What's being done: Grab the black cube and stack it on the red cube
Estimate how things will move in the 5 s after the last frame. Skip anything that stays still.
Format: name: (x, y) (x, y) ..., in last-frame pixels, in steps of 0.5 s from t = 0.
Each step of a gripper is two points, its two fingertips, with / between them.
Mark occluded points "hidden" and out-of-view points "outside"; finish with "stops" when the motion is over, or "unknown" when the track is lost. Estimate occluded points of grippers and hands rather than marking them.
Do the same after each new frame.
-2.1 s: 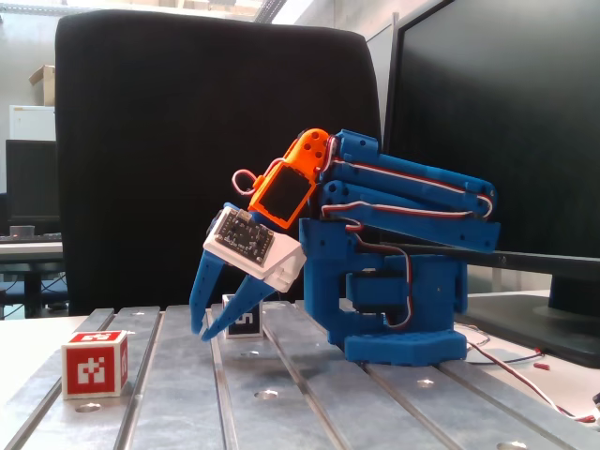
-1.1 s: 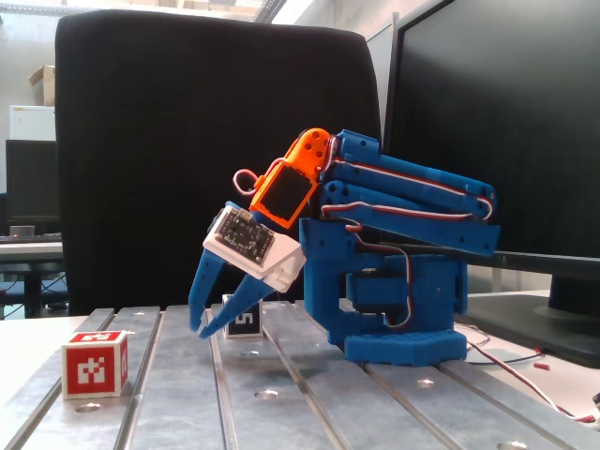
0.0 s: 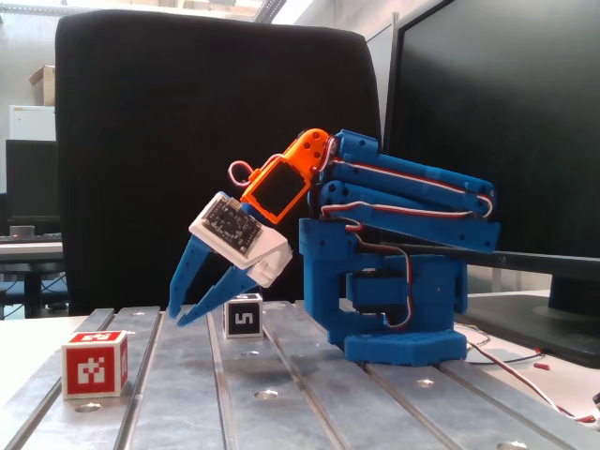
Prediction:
gripper: (153, 313)/(153, 313) (154, 275)/(154, 275) (177, 265)/(177, 264) (223, 266)/(223, 266) (242, 266)/(234, 263) (237, 288)/(228, 282) (244, 294)/(234, 288) (247, 303)/(237, 297) (245, 313)/(233, 306) (245, 320)/(233, 311) (247, 325)/(234, 316)

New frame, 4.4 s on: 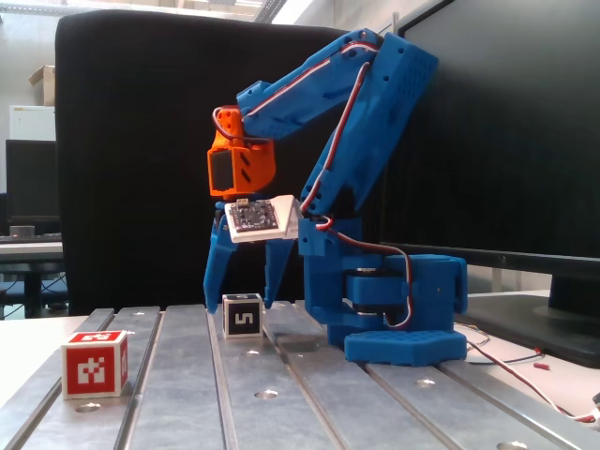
black cube: (243, 316) (244, 316) (245, 316) (247, 316) (248, 315) (247, 307) (216, 265) (177, 260) (141, 257) (128, 274) (116, 292)
gripper: (246, 319)/(234, 311) (247, 325)/(234, 316) (247, 325)/(235, 317) (247, 326)/(237, 318) (247, 326)/(238, 319) (247, 320)/(238, 314) (217, 280)/(208, 275) (189, 277)/(184, 271) (148, 270)/(150, 265) (136, 280)/(150, 273) (112, 315)/(132, 304)

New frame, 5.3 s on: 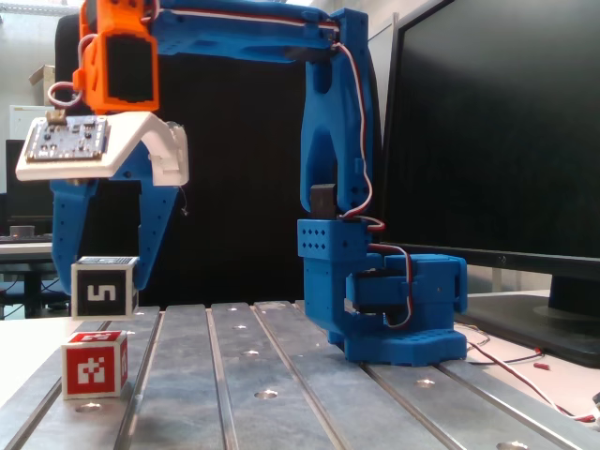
black cube: (105, 288) (102, 289) (98, 301) (95, 296) (94, 297) (95, 306) stops
gripper: (101, 308)/(122, 298) (101, 307)/(121, 297) (103, 321)/(123, 308) (96, 316)/(116, 305) (95, 317)/(115, 305) (98, 329)/(118, 316) (97, 331)/(117, 318) (99, 328)/(130, 308) (117, 286)/(146, 270) (111, 261)/(125, 255) (117, 257)/(121, 256)

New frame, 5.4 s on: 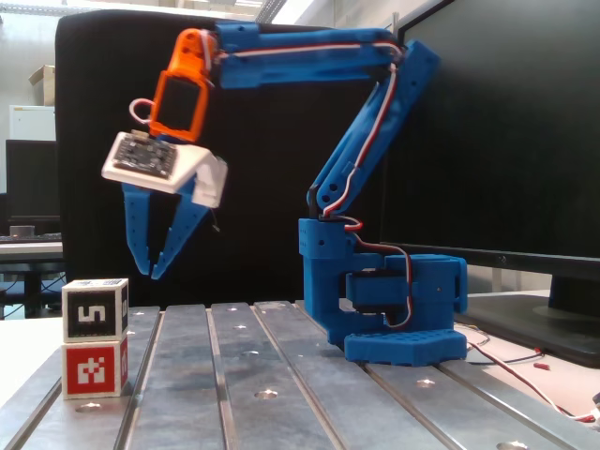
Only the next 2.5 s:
gripper: (129, 282)/(129, 282) (140, 288)/(140, 288) (149, 284)/(149, 284) (151, 278)/(151, 278) (163, 311)/(163, 311) (170, 332)/(170, 332)

